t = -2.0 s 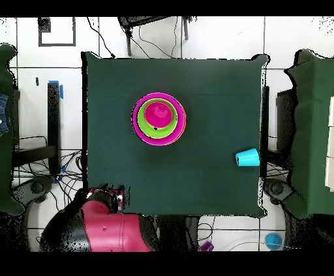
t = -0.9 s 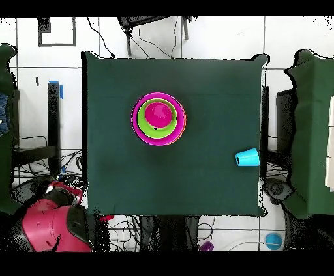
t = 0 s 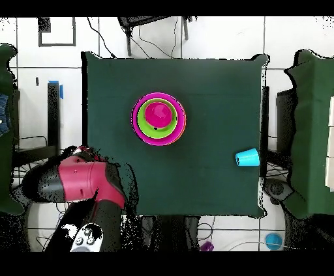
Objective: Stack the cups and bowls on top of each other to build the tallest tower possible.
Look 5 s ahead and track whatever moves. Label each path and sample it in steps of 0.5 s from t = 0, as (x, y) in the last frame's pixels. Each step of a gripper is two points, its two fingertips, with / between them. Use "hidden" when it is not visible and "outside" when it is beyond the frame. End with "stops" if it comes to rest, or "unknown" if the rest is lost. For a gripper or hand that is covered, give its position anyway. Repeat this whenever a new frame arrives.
gripper: (97, 149)/(107, 156) (101, 142)/(112, 147) (106, 140)/(117, 142) (107, 137)/(118, 139) (104, 137)/(115, 138) (102, 135)/(113, 136) (103, 135)/(115, 137) (132, 142)/(144, 146) (167, 152)/(178, 156) (195, 153)/(207, 155) (208, 153)/(220, 153)

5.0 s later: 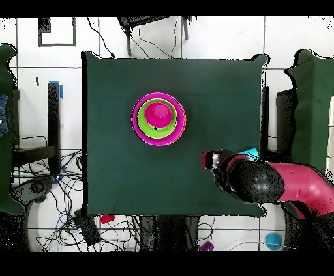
gripper: (210, 152)/(222, 152) (214, 144)/(225, 144) (221, 136)/(231, 136) (233, 132)/(243, 131) (240, 131)/(250, 128) (242, 129)/(252, 127) (242, 130)/(251, 128) (238, 128)/(246, 126) (236, 127)/(244, 125) (247, 129)/(255, 128) (274, 140)/(283, 139)

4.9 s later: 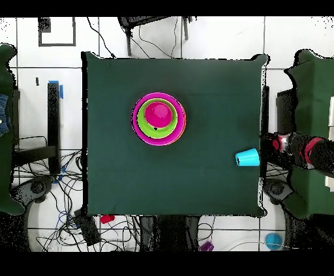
gripper: (262, 135)/(270, 133) (280, 145)/(289, 144) (274, 147)/(282, 146) (260, 157)/(268, 155) (250, 164)/(257, 162) (242, 168)/(249, 165) (242, 168)/(249, 165) (243, 164)/(250, 161) (247, 161)/(253, 158) (249, 157)/(256, 155) (249, 152)/(256, 150)

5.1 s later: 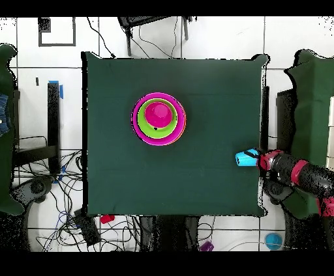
gripper: (248, 152)/(255, 149) (247, 151)/(254, 148) (249, 152)/(255, 148) (263, 170)/(270, 167) (269, 183)/(276, 180) (267, 183)/(275, 180) (265, 183)/(272, 180) (259, 196)/(266, 192) (252, 199)/(260, 195) (249, 197)/(256, 193) (249, 193)/(256, 189)

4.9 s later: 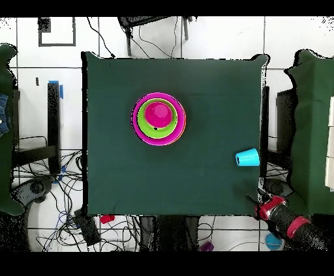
gripper: (249, 195)/(256, 191) (246, 187)/(253, 182) (247, 178)/(255, 173) (254, 168)/(262, 164) (257, 160)/(264, 156) (252, 155)/(260, 151) (246, 151)/(252, 147) (243, 147)/(249, 143) (243, 145)/(249, 141) (251, 151)/(258, 147) (260, 160)/(267, 157)

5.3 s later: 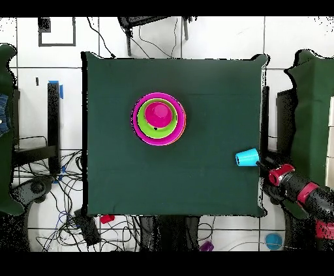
gripper: (259, 162)/(266, 159) (255, 170)/(261, 167) (253, 179)/(261, 175) (251, 175)/(259, 170) (251, 172)/(259, 167) (256, 167)/(265, 163) (255, 166)/(264, 162) (253, 167)/(262, 162) (247, 169)/(255, 163) (244, 169)/(252, 163) (244, 169)/(251, 163)

